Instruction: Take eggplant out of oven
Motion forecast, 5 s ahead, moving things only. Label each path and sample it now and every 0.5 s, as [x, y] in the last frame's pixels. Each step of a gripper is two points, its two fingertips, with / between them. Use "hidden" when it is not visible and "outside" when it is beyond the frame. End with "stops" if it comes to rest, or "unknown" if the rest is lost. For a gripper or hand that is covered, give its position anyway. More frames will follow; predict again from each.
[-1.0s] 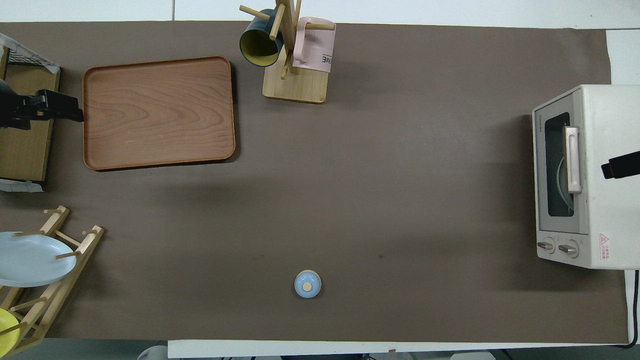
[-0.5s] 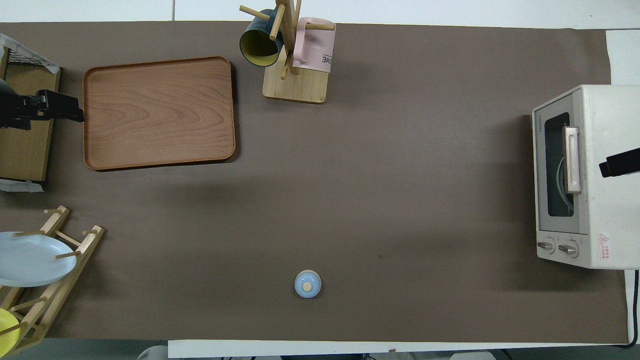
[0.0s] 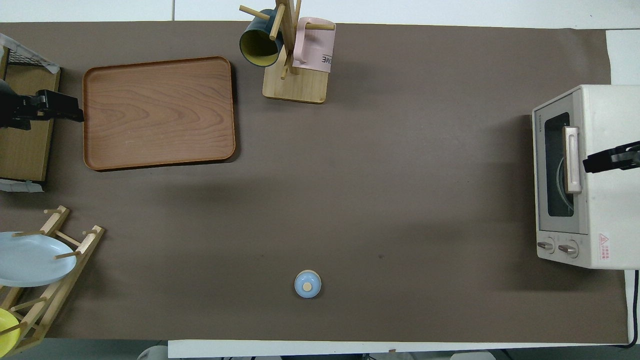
toaster oven door: [560, 163] [560, 163] [549, 164] [523, 167] [507, 169] stops
pale green plate: [564, 184] [564, 184] [564, 184] [564, 184] [564, 184] [564, 184] hidden hidden hidden [483, 168] [386, 165]
robot's left gripper: [77, 115]/[27, 123] [77, 115]/[27, 123] [77, 115]/[27, 123] [77, 115]/[27, 123] [77, 115]/[27, 123] [84, 129]/[33, 137] [70, 131]/[19, 141] [67, 132]/[17, 142] [65, 132]/[15, 142] [55, 134]/[5, 146] [72, 145]/[25, 156]
robot's right gripper: [622, 159]/[588, 165] [574, 155]/[574, 155] [574, 160]/[574, 160] [497, 157]/[497, 157] [467, 159]/[466, 160] [485, 156]/[465, 158] [522, 178]/[501, 178] [519, 181]/[499, 182] [518, 183]/[511, 184] [467, 177]/[466, 177] [348, 173]/[346, 173]

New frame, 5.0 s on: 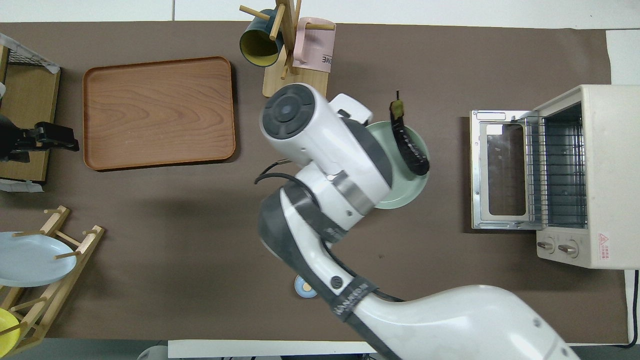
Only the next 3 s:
pale green plate: [387, 165] [314, 180] [303, 182] stops
dark purple eggplant: [408, 140] [326, 166] [305, 183] [305, 183] [305, 183] [281, 172] [239, 154]
robot's left gripper: [72, 144]/[25, 156] [87, 148]/[44, 159] [106, 155]/[65, 165] [233, 161]/[198, 177] [318, 167]/[291, 187] [301, 177]/[290, 184] [191, 124]/[178, 128]
robot's right gripper: [349, 172]/[348, 173] [280, 186]/[279, 186] [262, 171]/[246, 170] [399, 128]/[382, 129] [449, 169]/[445, 170] [463, 170]/[460, 171] [472, 167]/[470, 168]

